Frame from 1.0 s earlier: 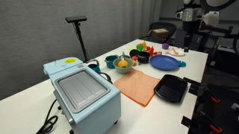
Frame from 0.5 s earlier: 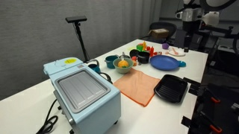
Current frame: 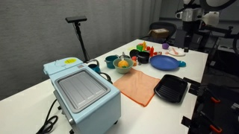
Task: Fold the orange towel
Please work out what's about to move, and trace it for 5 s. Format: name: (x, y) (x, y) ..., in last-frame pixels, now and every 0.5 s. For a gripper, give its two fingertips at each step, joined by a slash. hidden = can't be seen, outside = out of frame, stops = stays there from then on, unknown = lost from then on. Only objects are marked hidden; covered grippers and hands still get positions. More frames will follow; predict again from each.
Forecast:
gripper: (189, 44)/(186, 51) (174, 47)/(172, 54) (153, 60)/(155, 68) (149, 69)/(153, 78) (148, 69)/(152, 78) (141, 78)/(143, 86) (139, 88)/(145, 98) (136, 94)/(145, 106) (137, 94)/(145, 106) (139, 91)/(145, 104) (142, 92)/(145, 105)

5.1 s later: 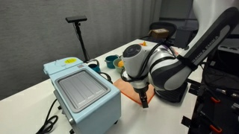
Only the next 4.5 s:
orange towel: (137, 86) (137, 85) (137, 85) (136, 83) (136, 81) (136, 79) stops
gripper: (142, 92)/(145, 105) (142, 94)/(144, 105) (142, 98)/(143, 101) (145, 89)/(145, 89) (143, 77)/(143, 77) (140, 71)/(141, 71) (141, 67)/(141, 67) (139, 70)/(139, 70) (139, 66)/(140, 68) (137, 60)/(141, 65)

